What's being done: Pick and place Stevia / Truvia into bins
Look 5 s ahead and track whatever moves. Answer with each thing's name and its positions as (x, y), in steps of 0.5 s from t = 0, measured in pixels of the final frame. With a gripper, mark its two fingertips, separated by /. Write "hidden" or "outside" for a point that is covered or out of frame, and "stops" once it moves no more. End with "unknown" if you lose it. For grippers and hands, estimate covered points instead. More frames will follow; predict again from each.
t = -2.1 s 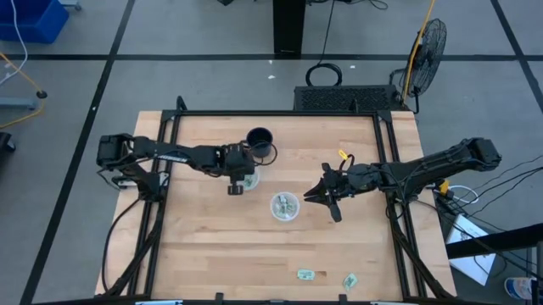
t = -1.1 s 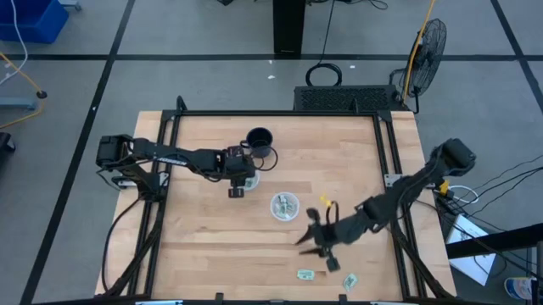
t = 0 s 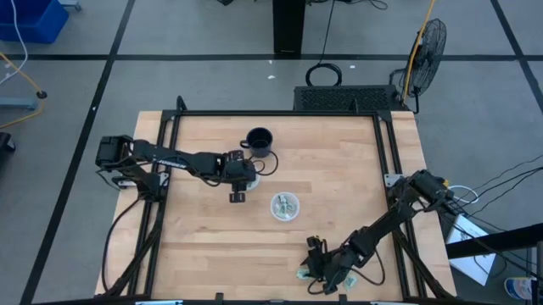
green sweetener packet: (305, 274) (303, 270) (302, 262) (301, 262) (300, 260) hidden (283, 208) stops
robot's right gripper: (304, 278)/(302, 268) (303, 269)/(301, 264) (295, 249)/(295, 248) (298, 268)/(296, 260) (298, 261)/(296, 255) (291, 242)/(291, 241) (279, 202)/(279, 201) (280, 207)/(279, 201) (302, 251)/(299, 243) (347, 295)/(345, 287) (354, 284)/(353, 276)

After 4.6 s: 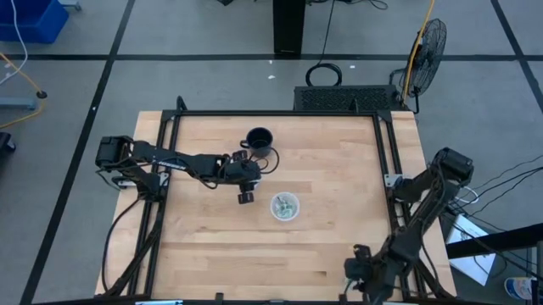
green sweetener packet: (350, 281) (349, 281) (348, 280) (325, 250) (296, 212) (279, 190) (277, 189) (266, 186) (250, 181) stops
robot's left gripper: (256, 174)/(257, 182) (257, 173)/(258, 182) (258, 173)/(259, 181) (275, 189)/(273, 198) (274, 190)/(271, 198) (277, 187)/(274, 195) (275, 187)/(275, 187) (261, 178)/(261, 178) (245, 169)/(246, 170) (250, 171)/(251, 174) (253, 181)/(254, 188)
robot's right gripper: (354, 292)/(352, 284) (354, 283)/(353, 275) (350, 276)/(350, 276) (321, 223)/(321, 223) (284, 193)/(284, 193) (274, 183)/(274, 183) (275, 183)/(275, 181) (275, 181)/(276, 171) (279, 190)/(281, 181) stops

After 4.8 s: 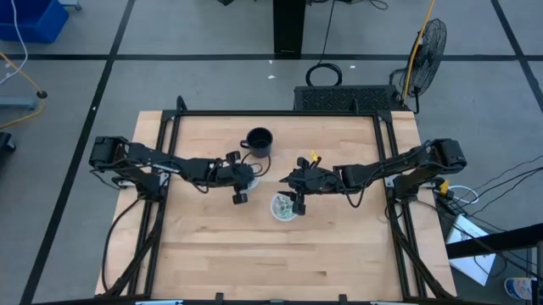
robot's left gripper: (251, 173)/(252, 179) (248, 174)/(249, 180) (211, 162)/(213, 168) (213, 172)/(213, 178) (211, 176)/(211, 182) (209, 176)/(209, 182) (212, 183)/(211, 189) (214, 187)/(213, 193) stops
robot's right gripper: (278, 190)/(279, 180) (281, 186)/(283, 177) (328, 185)/(328, 175) (344, 193)/(341, 183) (348, 191)/(346, 181) (343, 190)/(341, 180) stops

